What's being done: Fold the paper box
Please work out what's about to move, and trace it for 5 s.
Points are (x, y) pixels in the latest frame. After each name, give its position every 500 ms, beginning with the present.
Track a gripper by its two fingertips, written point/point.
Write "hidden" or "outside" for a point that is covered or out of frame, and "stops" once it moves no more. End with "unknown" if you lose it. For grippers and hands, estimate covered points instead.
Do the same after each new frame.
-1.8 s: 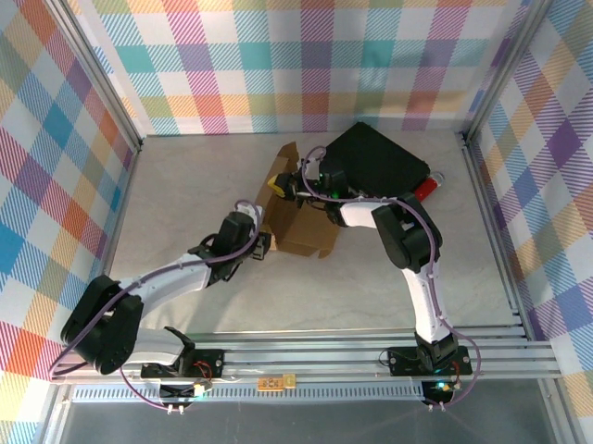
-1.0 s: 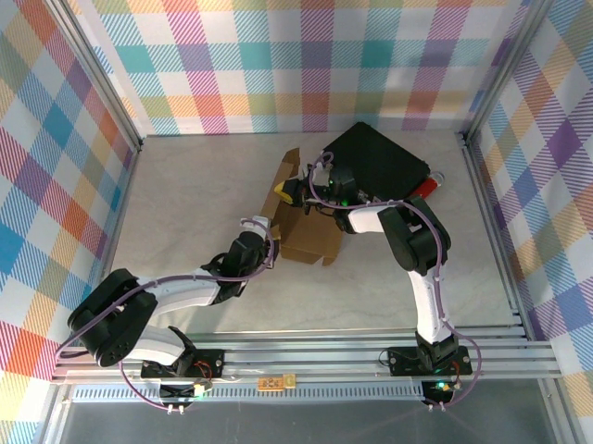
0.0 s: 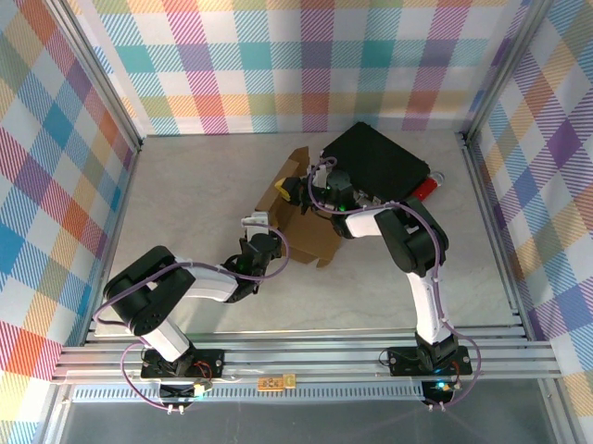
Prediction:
brown cardboard box: (302, 210) (302, 208) (303, 210) (299, 211) (299, 219) (299, 229) (300, 239) stops
robot's left gripper: (261, 227)/(274, 227) (263, 223)/(270, 222) (264, 217)/(264, 217) (252, 210)/(252, 210) (237, 214)/(237, 214) (240, 217)/(241, 217) (247, 229)/(247, 229) (251, 227)/(251, 227) (251, 224)/(251, 224) stops
robot's right gripper: (276, 186)/(276, 186) (279, 184)/(279, 185) (284, 180)/(284, 181) (304, 156)/(309, 175) (326, 153)/(334, 173) (352, 153)/(366, 167) (328, 184)/(341, 194) (321, 193)/(335, 202) (317, 190)/(327, 201) (317, 188)/(323, 195) (352, 215)/(363, 226)

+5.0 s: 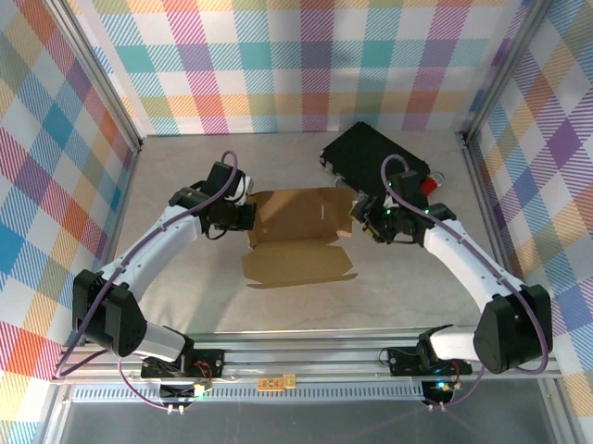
brown cardboard box: (299, 236) (299, 233) (297, 232) (290, 234) (297, 229) (307, 223) (317, 216) (315, 216) (312, 216) stops
robot's left gripper: (249, 220)/(249, 220) (249, 217)/(249, 217) (249, 216)/(249, 216) (246, 216)/(247, 216) (249, 217)/(249, 217) (256, 215)/(256, 215) (267, 209)/(267, 209) stops
robot's right gripper: (352, 216)/(362, 228) (335, 229)/(344, 236) (331, 228)/(332, 228) (321, 232)/(322, 232) (319, 218)/(333, 218) (385, 167)/(391, 178) (369, 187)/(369, 195) (360, 190)/(360, 197) (353, 189)/(358, 194) (342, 194)/(352, 194) (339, 197)/(348, 195)

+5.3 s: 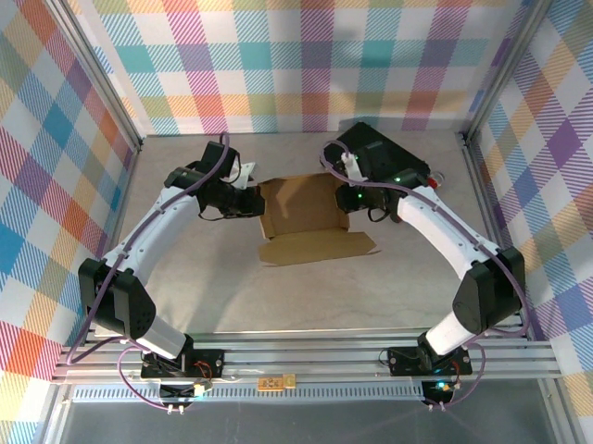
brown cardboard box: (308, 217) (309, 217) (303, 221) (299, 228) (296, 235) (297, 235) (298, 235) (298, 237) (297, 238) stops
robot's left gripper: (264, 211)/(264, 211) (263, 209)/(263, 209) (259, 207)/(259, 207) (256, 215)/(256, 215) (258, 233)/(258, 233) (257, 234)/(261, 233) (261, 236)/(267, 234) (262, 236)/(263, 236) (256, 231)/(257, 231) (254, 228)/(255, 228) (250, 227)/(263, 225)
robot's right gripper: (339, 200)/(344, 198) (344, 194)/(345, 194) (341, 194)/(343, 194) (335, 202)/(337, 201) (331, 215)/(332, 215) (330, 217)/(331, 217) (330, 217)/(331, 217) (332, 221)/(333, 220) (330, 219)/(331, 219) (330, 213)/(331, 212) (335, 215)/(336, 215)

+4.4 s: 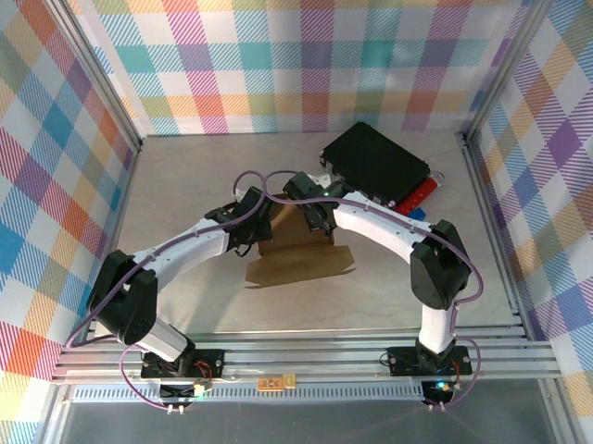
robot's left gripper: (254, 228)/(255, 227) (251, 226)/(259, 225) (252, 226)/(274, 222) (231, 208)/(244, 190) (248, 217)/(257, 199) (253, 218)/(257, 209) (251, 221)/(258, 210) (241, 231)/(256, 220) (246, 253)/(261, 247) (254, 249)/(263, 247) (259, 246)/(260, 246)

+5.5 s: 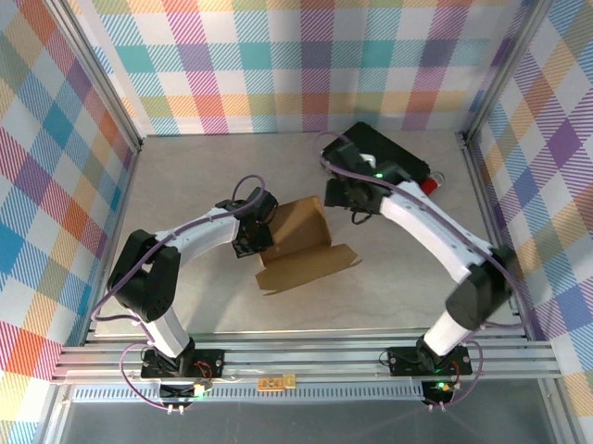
brown cardboard box: (298, 243) (284, 221) (263, 207) (259, 198) (265, 198) (276, 204) (268, 211) (270, 211) (271, 209) (274, 212) (278, 215)
robot's left gripper: (257, 248)/(257, 248) (252, 250)/(252, 249) (250, 242)/(251, 241) (250, 242)/(250, 241) (257, 245)/(258, 224) (218, 191)/(216, 171) (227, 166)/(228, 146) (232, 169)/(233, 150) (244, 181)/(246, 163) (247, 191)/(248, 172) (250, 201)/(251, 185)
robot's right gripper: (335, 196)/(366, 200) (348, 220)/(370, 229) (312, 210)/(331, 215) (291, 192)/(307, 192) (301, 194)/(303, 194) (308, 197)/(309, 196) (302, 195)/(302, 194) (300, 196)/(301, 194) (299, 193)/(299, 192) (297, 194)/(298, 192) (294, 193)/(294, 192)

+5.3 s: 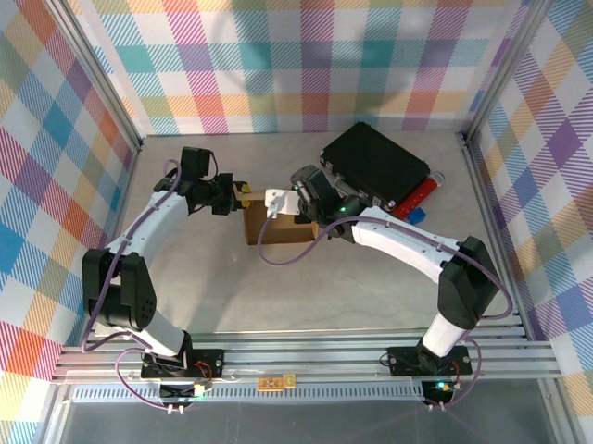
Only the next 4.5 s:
brown cardboard box: (281, 216) (284, 215) (284, 221) (284, 222) (283, 223) (282, 225) (280, 225) (278, 227) stops
robot's right gripper: (294, 194)/(294, 193) (297, 196)/(305, 177) (366, 130)/(386, 136) (329, 176)/(340, 188) (322, 186)/(332, 198) (322, 191)/(332, 202) (315, 196)/(324, 207) (311, 204)/(314, 208) stops

